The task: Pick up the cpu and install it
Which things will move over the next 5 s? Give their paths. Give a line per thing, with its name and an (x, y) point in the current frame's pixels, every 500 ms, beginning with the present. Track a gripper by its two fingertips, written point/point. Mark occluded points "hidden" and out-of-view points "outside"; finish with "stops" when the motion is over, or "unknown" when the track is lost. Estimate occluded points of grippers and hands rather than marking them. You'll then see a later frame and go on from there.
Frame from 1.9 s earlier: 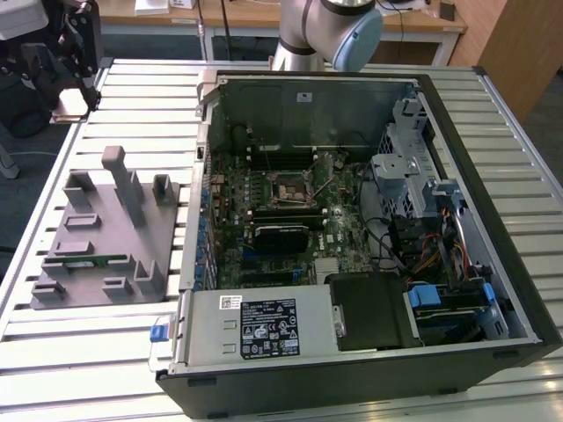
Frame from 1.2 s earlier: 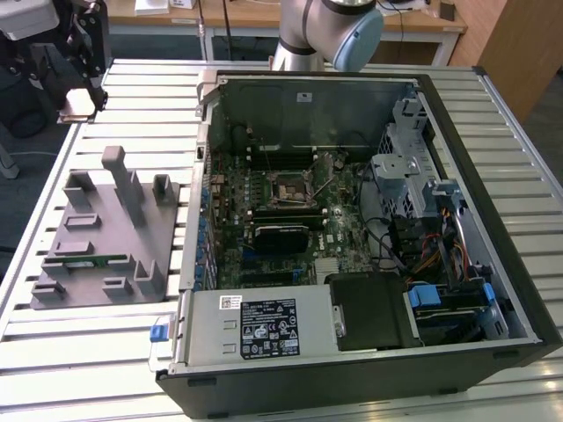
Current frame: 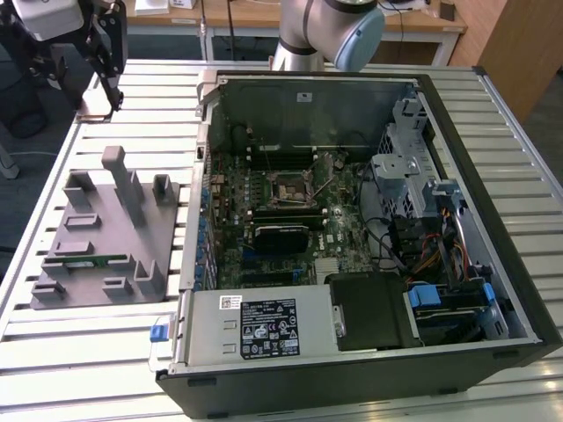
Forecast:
silver square CPU: (95, 105) (102, 105) (106, 105) (111, 105) (117, 105) (123, 105) (129, 105) (135, 105) (143, 105) (149, 105) (157, 105)
black two-finger gripper: (77, 105)/(116, 106) (83, 105)/(122, 106) (88, 105)/(127, 106) (92, 105)/(131, 106) (99, 105)/(137, 106) (105, 105)/(143, 106) (111, 105)/(149, 106) (118, 105)/(156, 106) (125, 105)/(163, 106) (132, 105)/(169, 106) (139, 105)/(177, 106)

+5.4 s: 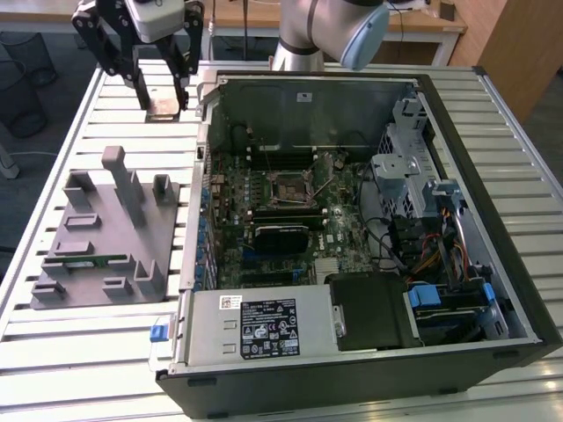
silver square CPU: (163, 105) (172, 105) (181, 105) (190, 104) (199, 104) (209, 104) (219, 104) (229, 104) (238, 104) (246, 104) (256, 104)
black two-finger gripper: (145, 105)/(183, 106) (154, 105)/(192, 106) (163, 105)/(201, 106) (172, 105)/(210, 106) (181, 105)/(219, 106) (190, 105)/(228, 106) (201, 105)/(238, 106) (211, 105)/(248, 106) (220, 105)/(258, 106) (228, 105)/(266, 106) (238, 106)/(275, 106)

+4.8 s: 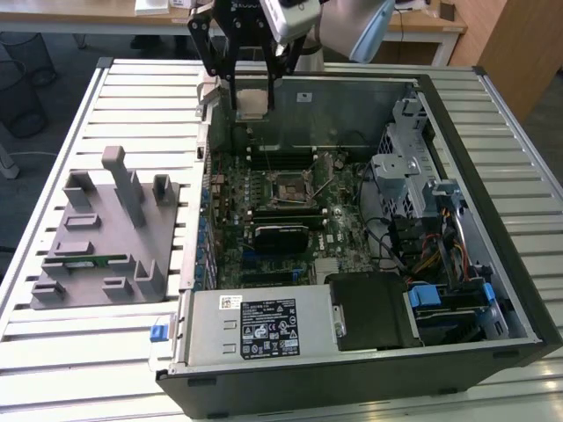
silver square CPU: (252, 104) (263, 104) (274, 105) (288, 105) (298, 105) stops
black two-finger gripper: (234, 105)/(271, 106) (245, 106)/(281, 106) (256, 106)/(292, 107) (270, 107)/(306, 107) (280, 107)/(316, 107) (283, 107)/(318, 107) (283, 107)/(318, 107) (283, 107)/(319, 108) stops

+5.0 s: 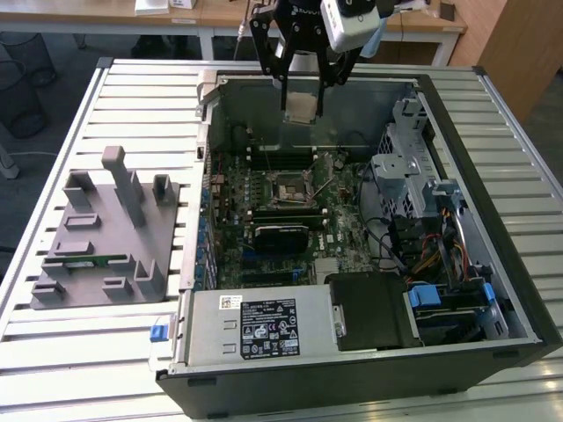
black two-finger gripper: (283, 106)/(319, 113) (283, 106)/(319, 114) (283, 105)/(319, 115) (284, 105)/(319, 116) (284, 105)/(319, 117) (285, 104)/(319, 119) (285, 104)/(318, 120) stops

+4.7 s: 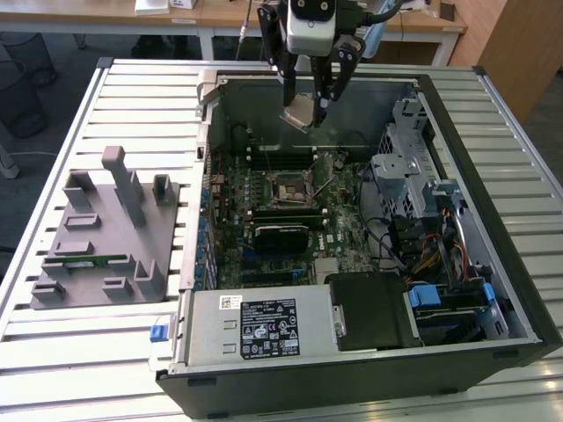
black two-finger gripper: (287, 104)/(317, 123) (287, 104)/(316, 124) (288, 104)/(315, 125) (288, 104)/(315, 126) (288, 104)/(314, 127) (288, 104)/(313, 128) (288, 104)/(312, 129) stops

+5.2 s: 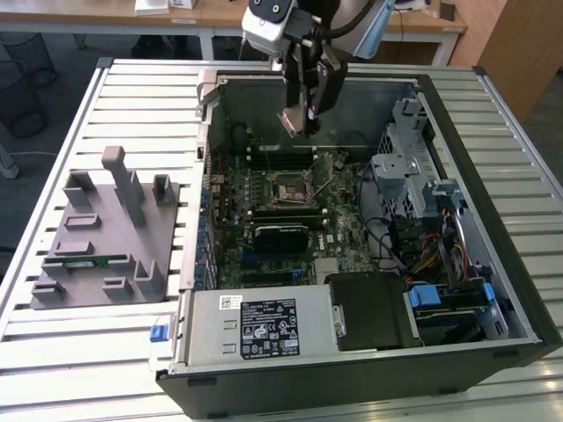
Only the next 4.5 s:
black two-finger gripper: (293, 105)/(310, 133) (294, 106)/(309, 134) (295, 107)/(307, 136) (296, 108)/(306, 137) (297, 108)/(305, 137) (298, 109)/(304, 138) stops

